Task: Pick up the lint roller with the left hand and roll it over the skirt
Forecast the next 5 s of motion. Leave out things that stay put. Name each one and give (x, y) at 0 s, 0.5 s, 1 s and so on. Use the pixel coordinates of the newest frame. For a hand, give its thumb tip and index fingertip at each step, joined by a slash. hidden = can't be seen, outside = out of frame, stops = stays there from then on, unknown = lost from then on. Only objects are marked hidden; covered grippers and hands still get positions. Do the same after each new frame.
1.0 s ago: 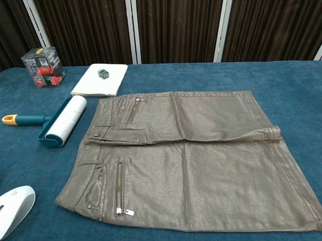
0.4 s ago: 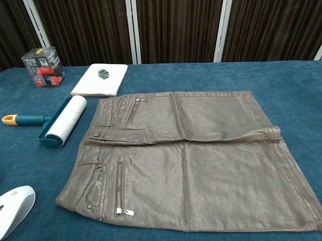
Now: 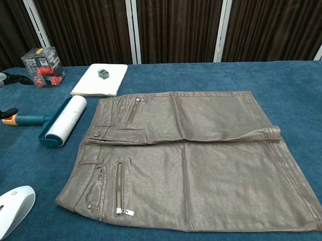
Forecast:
teal lint roller: (54, 121) (54, 121) (54, 121) (55, 120) (63, 115) (86, 106) (100, 117) (140, 132) (184, 146) (170, 136) (105, 117)
left robot hand: (18, 110)/(33, 83) (36, 118)/(49, 102) (35, 126)/(49, 108) (39, 125)/(48, 115) (42, 115)/(51, 107) (65, 97)/(76, 91) (82, 107)/(93, 101) (123, 120)/(133, 113) (166, 134)/(176, 127) (150, 127)/(160, 119) (86, 110)/(96, 103)

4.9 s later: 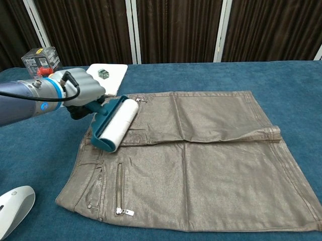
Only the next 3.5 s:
teal lint roller: (107, 118) (96, 113) (138, 126) (166, 132) (139, 127) (86, 117) (53, 119) (52, 127)
left robot hand: (88, 111)/(98, 104) (78, 105)/(89, 99) (119, 119)/(129, 113) (145, 127)/(157, 120) (119, 119)/(130, 112) (65, 106)/(76, 100) (26, 112)/(40, 98) (10, 124)/(41, 81)

